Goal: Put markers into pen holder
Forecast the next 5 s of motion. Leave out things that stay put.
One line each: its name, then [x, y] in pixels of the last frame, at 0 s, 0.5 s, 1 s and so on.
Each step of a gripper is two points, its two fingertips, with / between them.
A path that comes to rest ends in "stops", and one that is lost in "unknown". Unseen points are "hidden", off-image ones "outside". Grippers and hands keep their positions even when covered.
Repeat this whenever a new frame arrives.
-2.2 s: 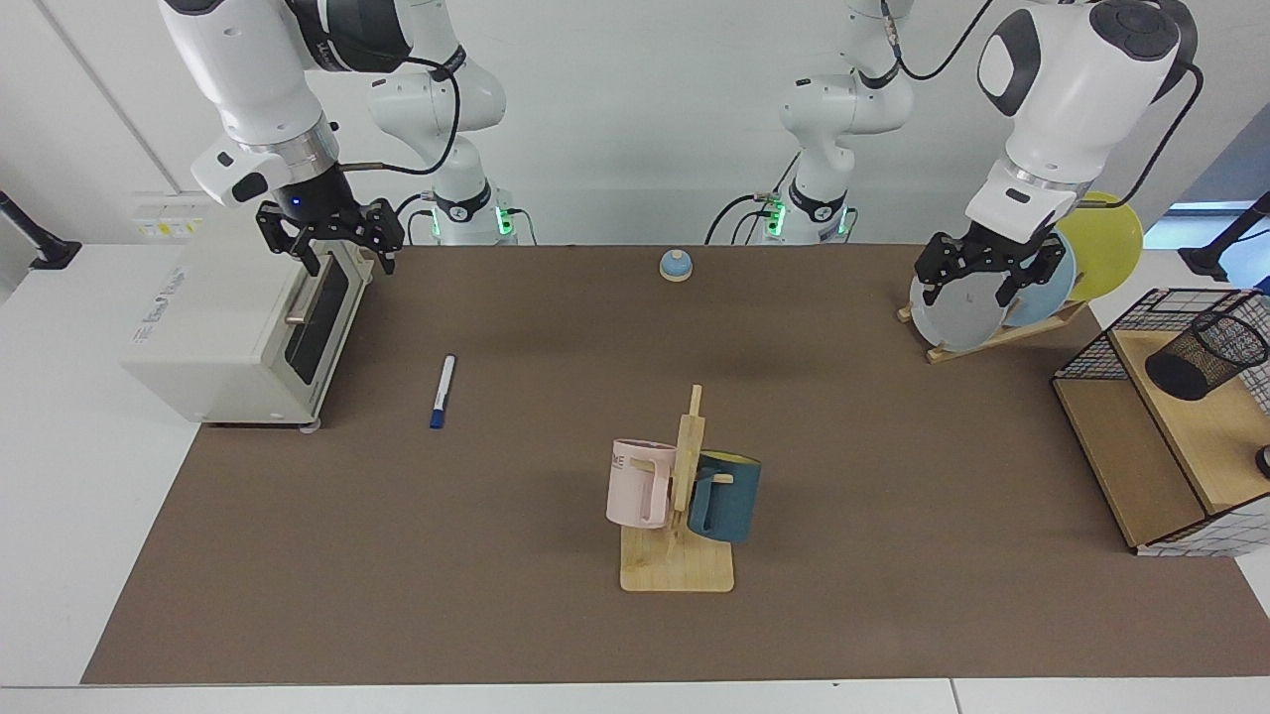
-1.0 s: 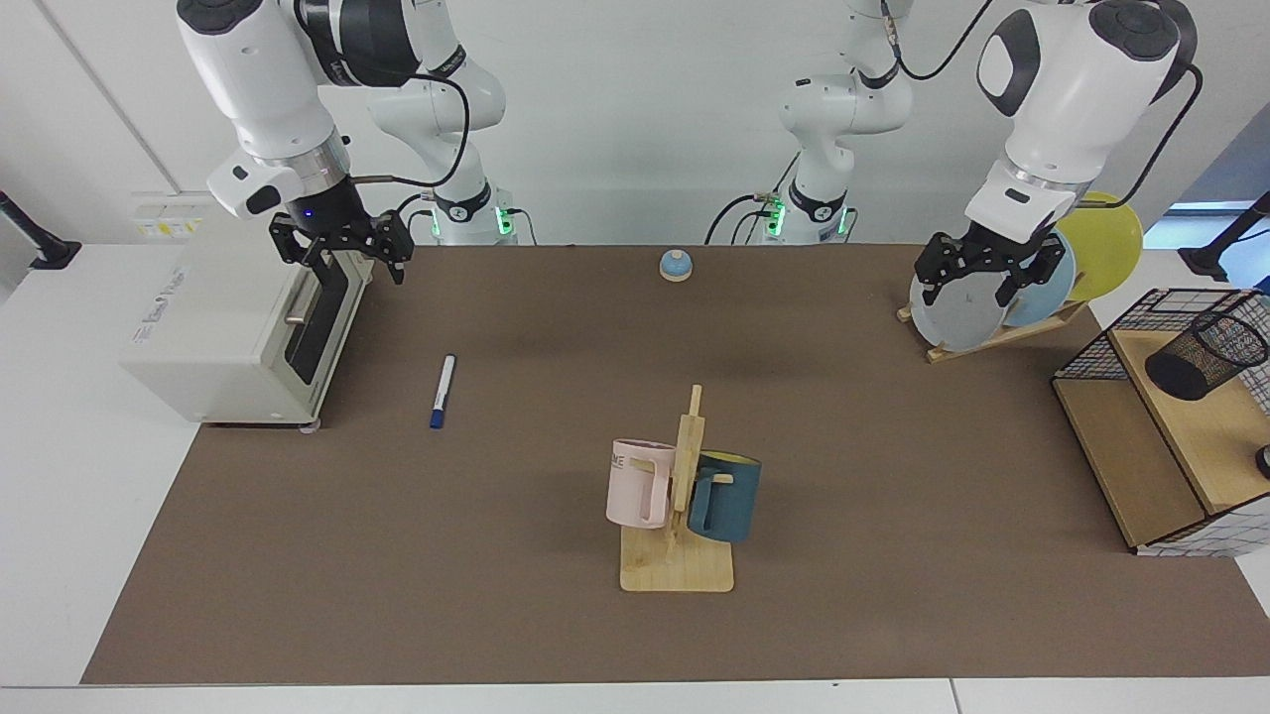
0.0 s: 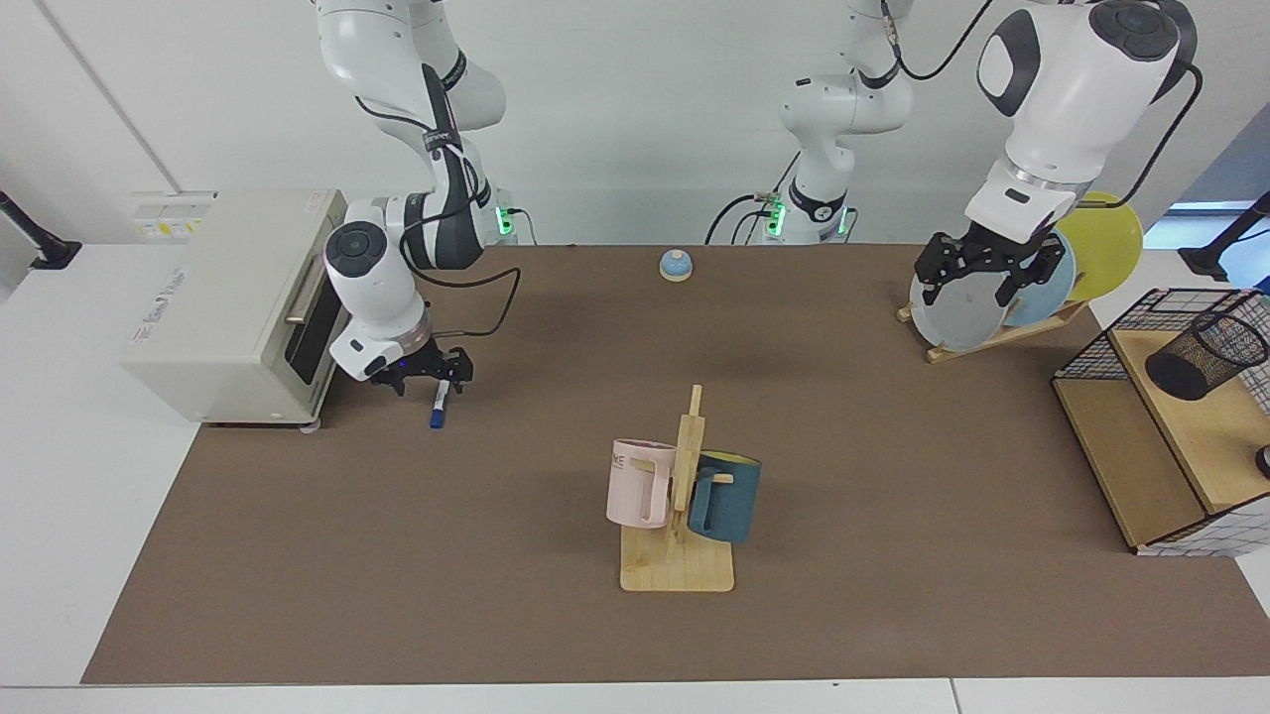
white marker with blue cap: [442, 391] [442, 391] [445, 391] [467, 381] [532, 356] [618, 331] [680, 317] [708, 311] [722, 307] stops
robot's left gripper: [930, 302]/[999, 302] [930, 302]/[999, 302] [926, 301]/[995, 303] [918, 295]/[988, 297] [859, 267]/[928, 277] [820, 253]/[884, 277] [770, 237]/[823, 274] [761, 254]/[799, 299] [742, 255]/[764, 299] [739, 261]/[755, 302] [749, 290]/[753, 301]
robot's right gripper: [405, 393]/[459, 390] [409, 400]/[460, 399] [433, 403]/[443, 403] [454, 391]/[463, 392] [518, 368]/[525, 371] [606, 339]/[611, 344] [670, 326]/[672, 333] [698, 318]/[700, 325] [713, 314]/[714, 321] stops

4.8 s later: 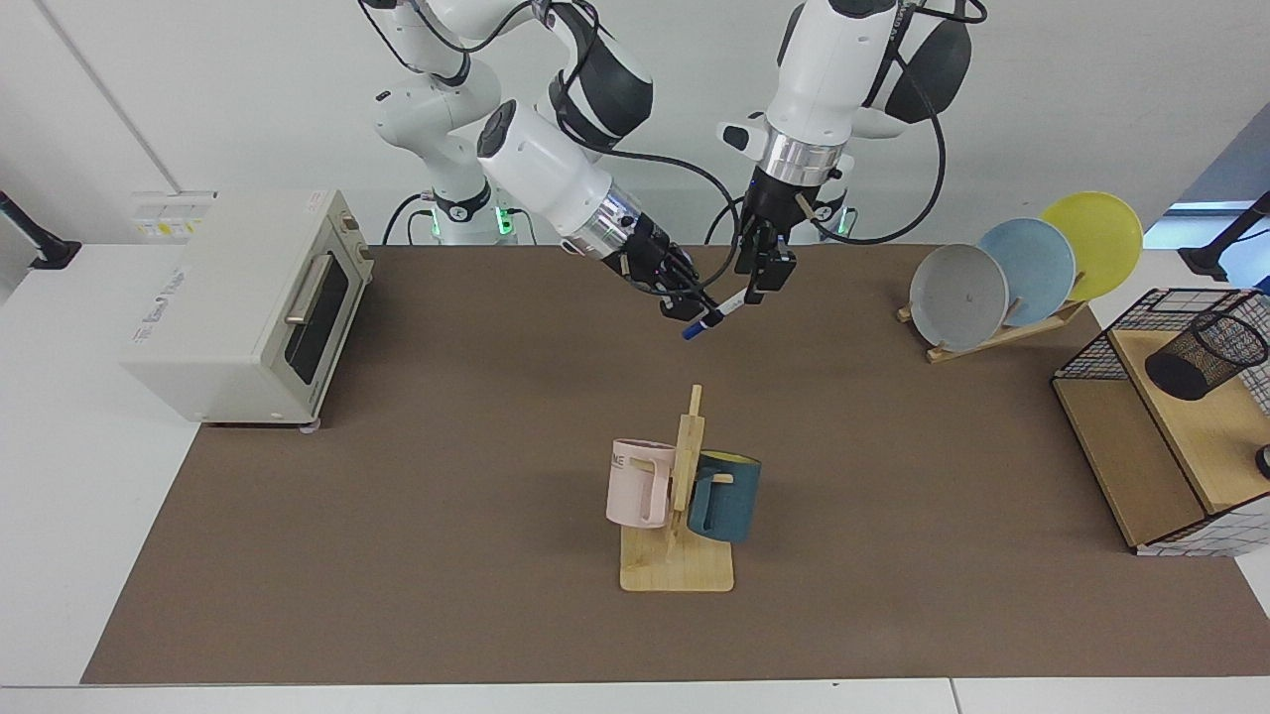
white marker with blue cap: [730, 305] [732, 304] [742, 305] [810, 311] [917, 326] [1054, 310] [1132, 289] [1217, 293] [1261, 303] [1266, 309] [1252, 325]
robot's left gripper: [740, 272]/[751, 303] [750, 292]/[752, 300] [754, 291]/[757, 300] [826, 295]/[830, 304] [932, 305]/[940, 314] [1075, 286]/[1085, 294] [1152, 263]/[1162, 271] [1251, 260]/[1262, 269] outside outside outside
robot's right gripper: [716, 315]/[717, 322] [719, 313]/[720, 320] [705, 308]/[712, 335] [644, 307]/[680, 333] [528, 309]/[578, 326] [424, 319]/[484, 326] [342, 289]/[408, 285] stops

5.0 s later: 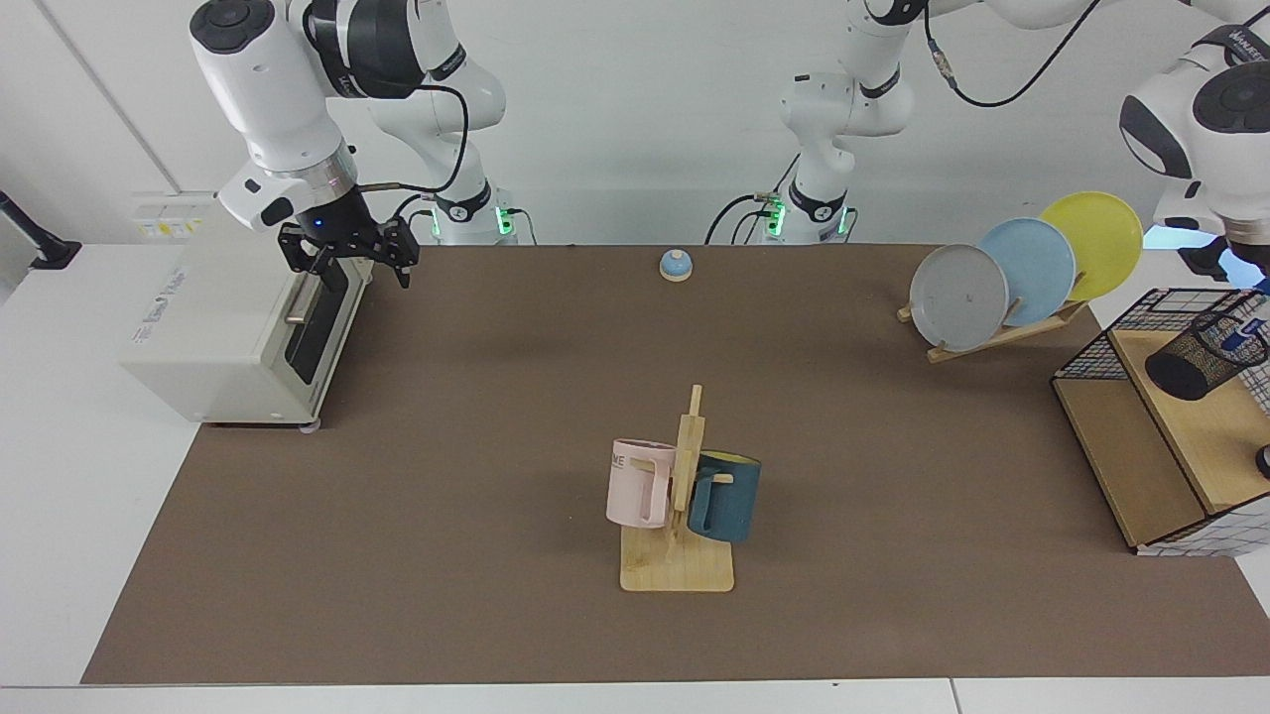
white marker with blue cap: [1252, 325] [1237, 333] [1227, 338] stops
robot's left gripper: outside [1267, 309]/outside [1246, 322]/[1254, 333] [1232, 306]/[1265, 346] [1189, 314]/[1240, 366] [1089, 341]/[1148, 387] [967, 342]/[1034, 369] [932, 334]/[997, 350] [928, 289]/[996, 302] stops
robot's right gripper: [338, 290]/[405, 285] [338, 290]/[405, 285] [338, 288]/[404, 284] [336, 288]/[403, 284] [339, 278]/[404, 274] [338, 257]/[404, 253] [338, 258]/[403, 254] [336, 266]/[403, 262] [334, 268]/[401, 264] [325, 277]/[392, 274] [299, 284]/[369, 282]

